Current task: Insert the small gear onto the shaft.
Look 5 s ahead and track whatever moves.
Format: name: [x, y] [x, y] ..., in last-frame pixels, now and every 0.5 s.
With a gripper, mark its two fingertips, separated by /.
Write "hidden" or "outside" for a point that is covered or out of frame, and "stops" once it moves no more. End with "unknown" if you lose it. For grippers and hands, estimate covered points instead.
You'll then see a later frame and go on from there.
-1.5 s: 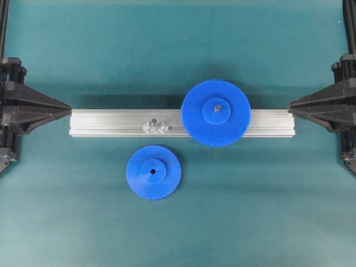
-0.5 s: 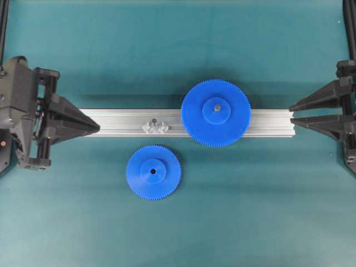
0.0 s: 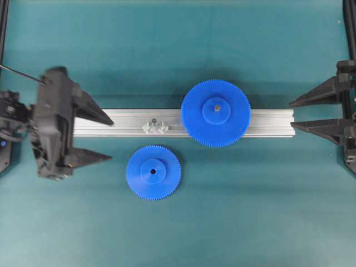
robot's left gripper: [115, 119]/[112, 160] [137, 140]/[134, 180] [149, 147]/[148, 185] [161, 152]/[160, 189] [163, 154]/[161, 190] [166, 155]/[164, 191] [161, 155]/[159, 190] [163, 155]/[162, 191] [164, 155]/[163, 191] [164, 159]/[163, 187] [164, 159]/[162, 187]
robot's right gripper: [287, 128]/[286, 102] [289, 126]/[288, 99] [292, 127]/[291, 102] [292, 129]/[291, 103] [294, 129]/[293, 103] stops

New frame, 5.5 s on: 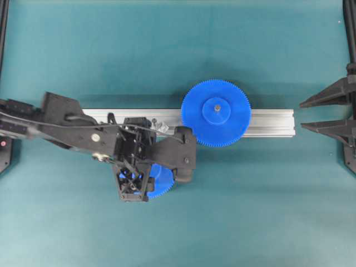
small blue gear: [147, 171] [146, 145] [148, 126] [156, 119] [156, 117] [160, 119] [159, 120] [152, 118] [154, 116] [155, 114] [157, 116]
robot's left gripper: [159, 154]/[157, 184] [152, 130]/[149, 162] [155, 109]/[150, 140] [167, 99]/[162, 130] [169, 102]/[164, 132] [168, 105]/[163, 134] [157, 104]/[154, 133] [156, 102]/[153, 130] [157, 98]/[154, 126] [158, 98]/[156, 127] [162, 102]/[161, 131]

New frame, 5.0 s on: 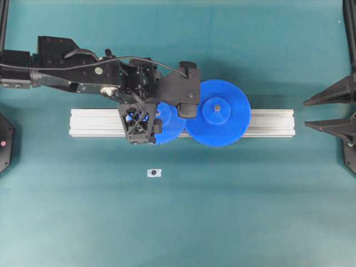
small blue gear: [157, 116] [155, 119] [154, 121] [154, 122] stops
robot's left gripper: [162, 102]/[161, 131] [154, 104]/[152, 133] [154, 107]/[152, 136] [156, 108]/[154, 136] [156, 105]/[156, 133] [155, 104]/[155, 133] [152, 101]/[152, 134] [146, 93]/[146, 127] [122, 84]/[123, 121] [121, 84]/[122, 122] [117, 89]/[116, 128]

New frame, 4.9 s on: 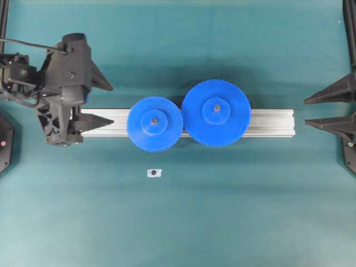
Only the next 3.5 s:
robot's left gripper: [118, 88]/[117, 126] [114, 92]/[113, 131] [110, 96]/[108, 135] [111, 96]/[110, 135] [111, 96]/[109, 135] [102, 96]/[100, 135] [100, 97]/[98, 136] [99, 98]/[96, 137]

